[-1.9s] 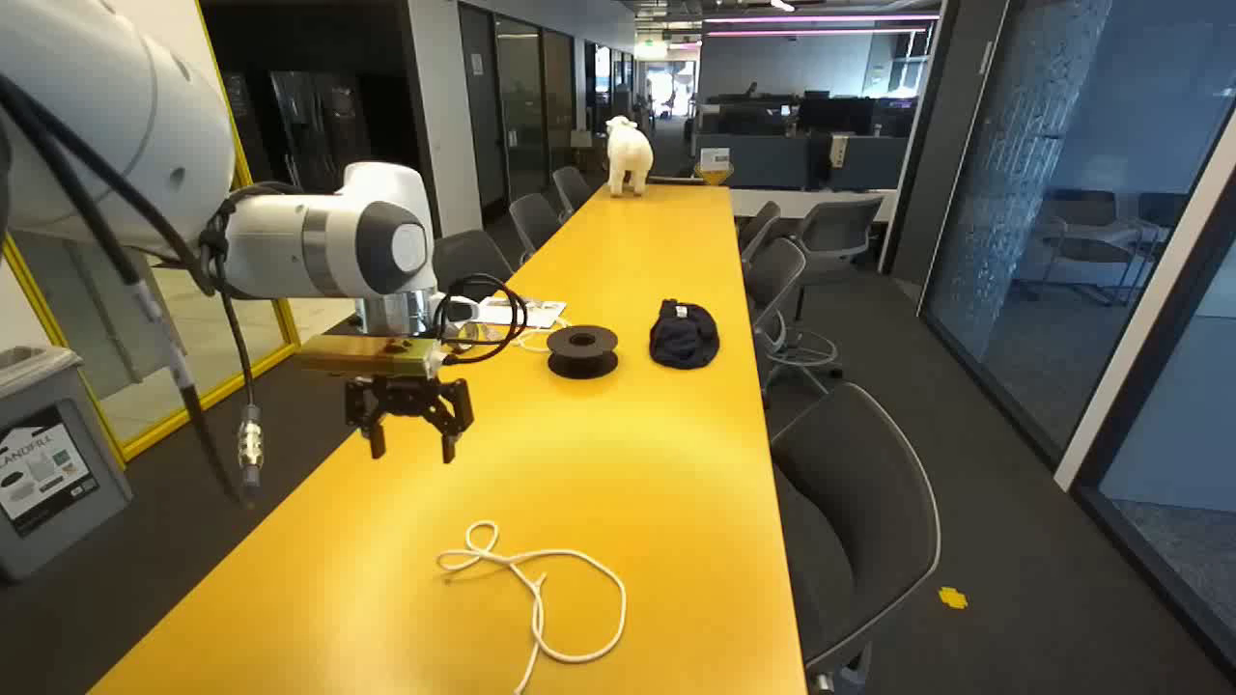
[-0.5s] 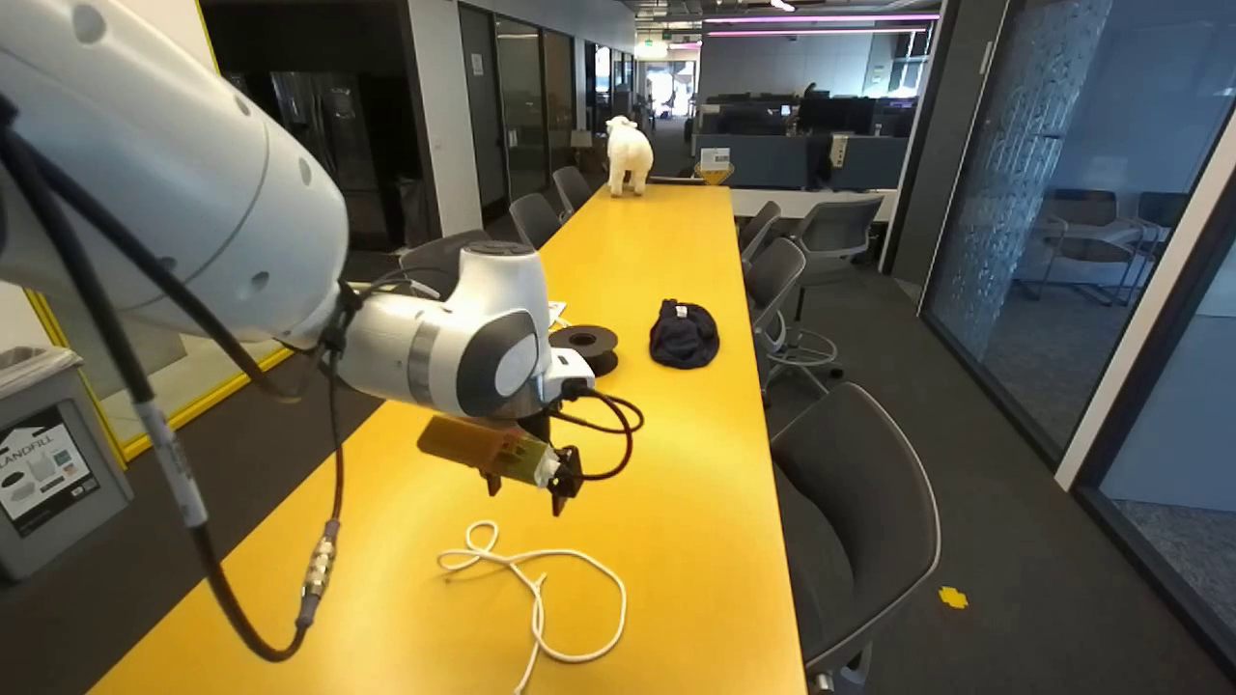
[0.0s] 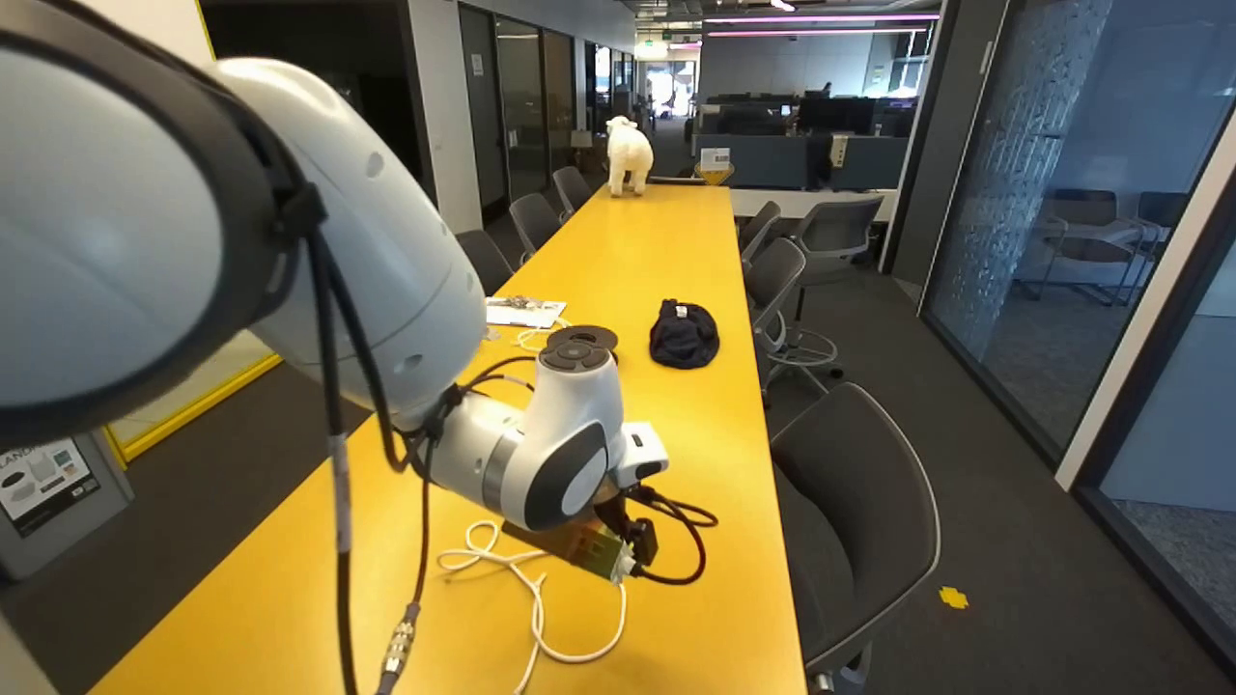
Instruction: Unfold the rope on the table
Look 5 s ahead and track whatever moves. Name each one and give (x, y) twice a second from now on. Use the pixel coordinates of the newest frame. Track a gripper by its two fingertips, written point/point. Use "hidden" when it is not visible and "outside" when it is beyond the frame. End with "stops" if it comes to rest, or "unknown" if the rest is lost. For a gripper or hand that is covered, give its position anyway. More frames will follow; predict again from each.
white rope: (537, 597) (537, 597) (537, 597) (537, 597) (537, 597) (538, 597) (541, 597) (521, 589) (502, 581) (466, 572) (418, 583)
gripper: (632, 569)/(576, 546) (666, 620)/(611, 595) (662, 627)/(610, 601) (657, 634)/(605, 608) (658, 636)/(607, 611) (646, 626)/(623, 614) (634, 621)/(628, 618) (616, 590)/(612, 588) (541, 519)/(536, 518) (450, 495)/(446, 494) (381, 513)/(376, 513)

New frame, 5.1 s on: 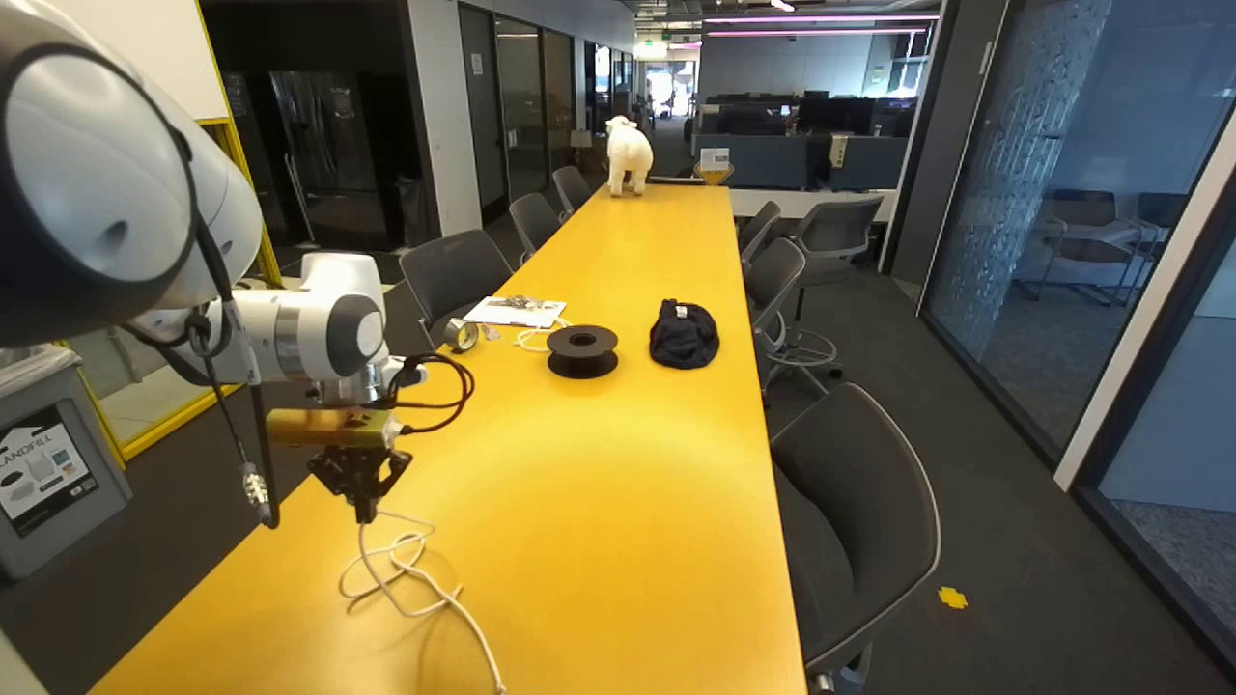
white rope: (411, 585) (354, 618) (272, 654) (375, 592) (477, 530) (514, 510) (528, 505) (510, 523) (497, 535) (481, 543) (462, 550)
gripper: (372, 518)/(367, 518) (283, 578)/(276, 577) (226, 598)/(218, 597) (356, 519)/(350, 517) (527, 414)/(521, 412) (584, 331)/(579, 330) (526, 367)/(521, 366) (470, 428)/(465, 427) (438, 468)/(434, 468) (379, 514)/(374, 515) (337, 529)/(331, 530)

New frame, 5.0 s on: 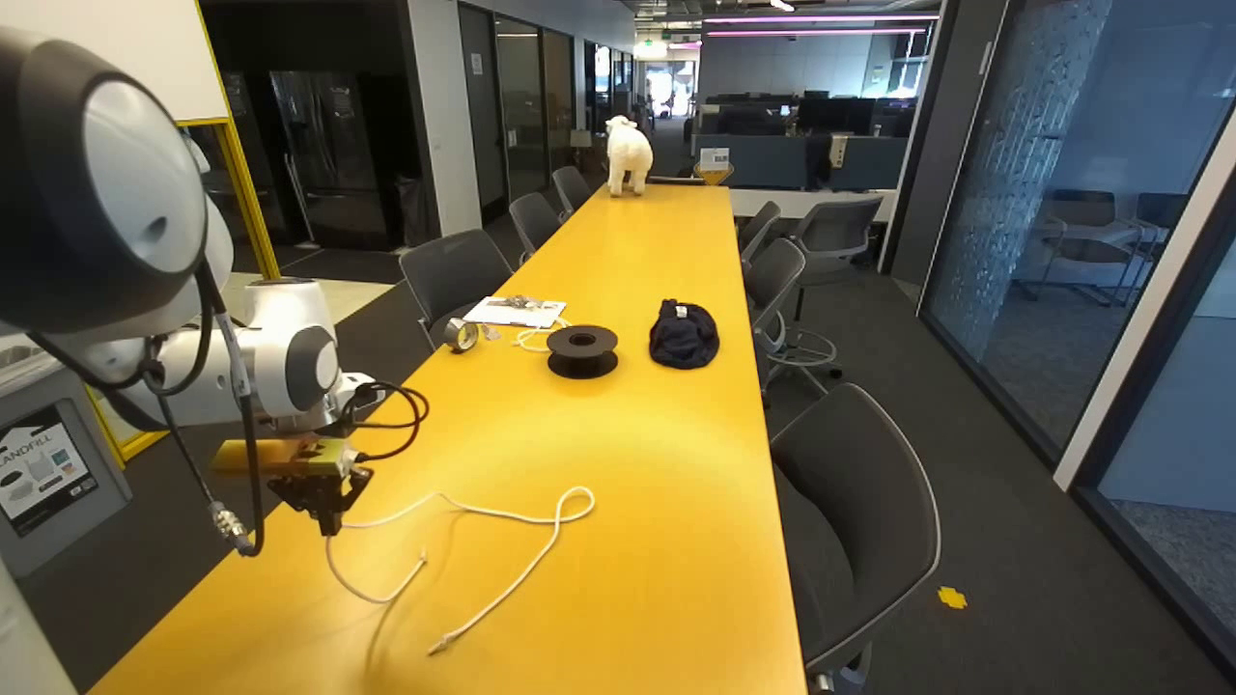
gripper: (337, 529)/(331, 530) (343, 532)/(303, 532) (389, 510)/(329, 507) (495, 507)/(442, 503) (555, 509)/(507, 502) (572, 526)/(525, 518) (580, 529)/(533, 523) (583, 533)/(540, 528) (567, 537)/(551, 535) (556, 534)/(554, 533) (576, 494)/(575, 493)

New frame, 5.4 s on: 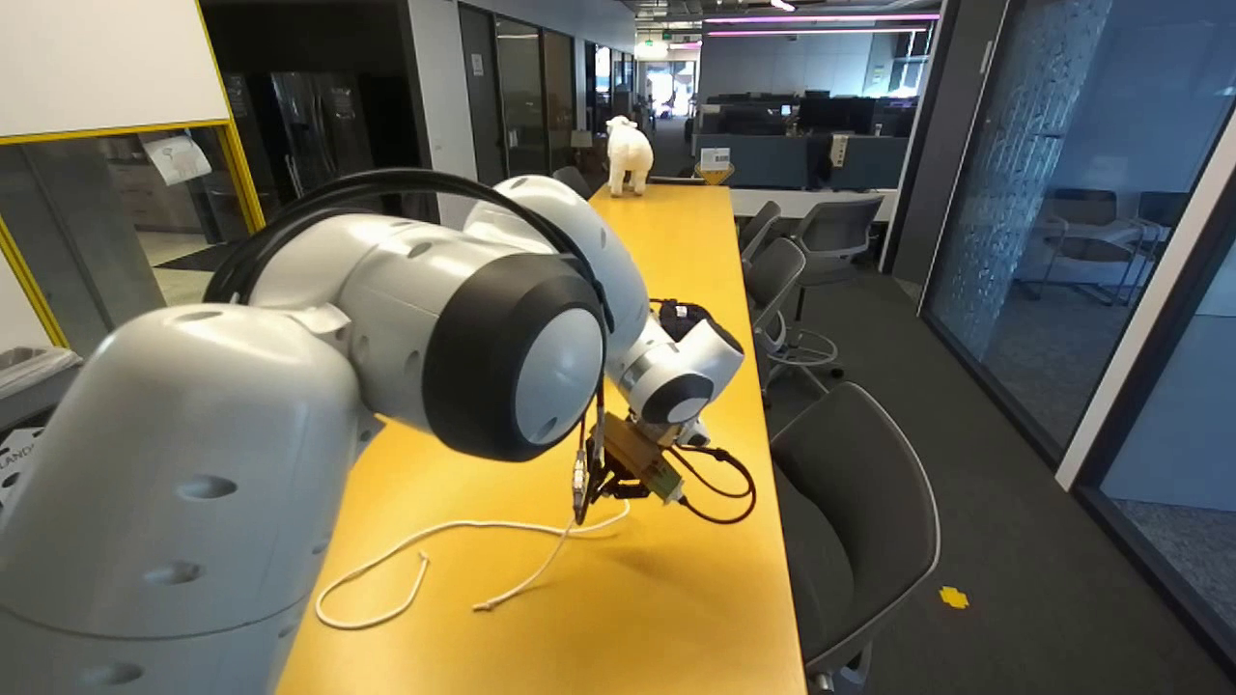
white rope: (485, 552) (484, 555) (484, 555) (487, 555) (490, 558) (492, 561) (511, 563) (520, 565) stops
gripper: (593, 503)/(591, 502) (579, 524)/(578, 522) (581, 519)/(580, 517) (589, 517)/(588, 514) (602, 526)/(601, 524) (613, 547)/(612, 544) (638, 548)/(638, 546) (654, 560)/(653, 551) (678, 582)/(671, 537) (679, 572)/(663, 515) (641, 543)/(609, 495)

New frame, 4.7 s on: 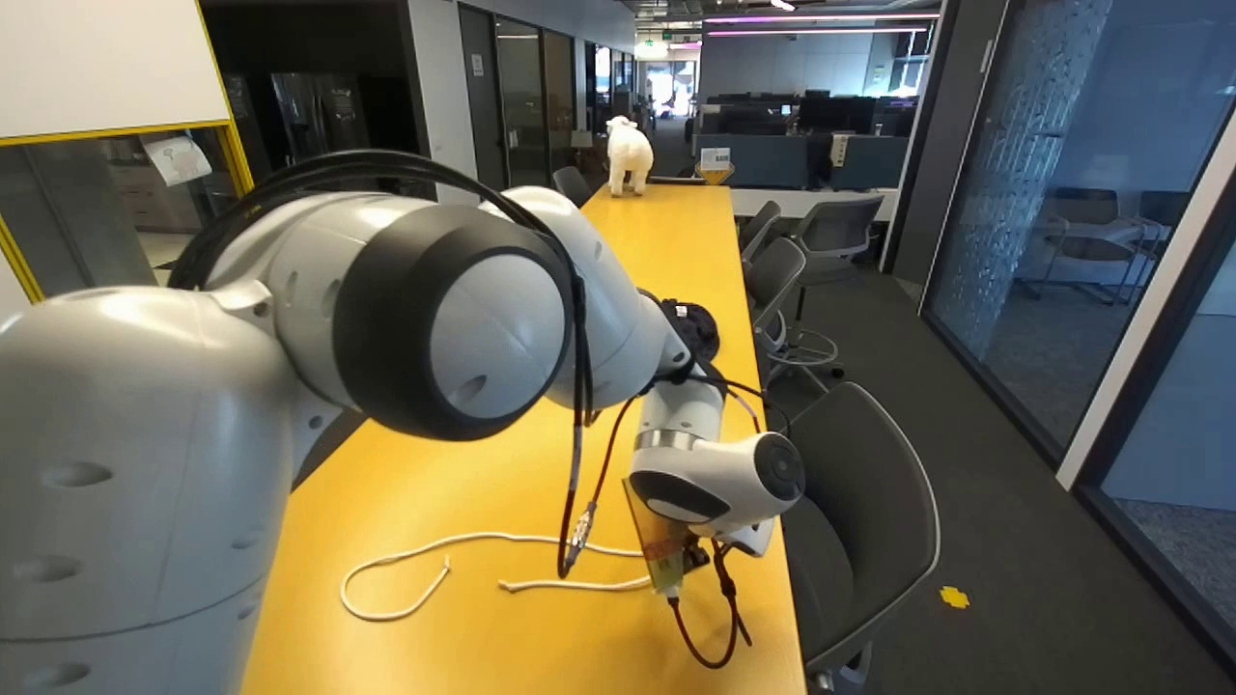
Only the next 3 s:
gripper: (666, 559)/(648, 504) (636, 544)/(596, 500) (651, 544)/(594, 518) (641, 499)/(576, 475) (576, 486)/(507, 456) (559, 504)/(491, 470) (559, 504)/(491, 470)

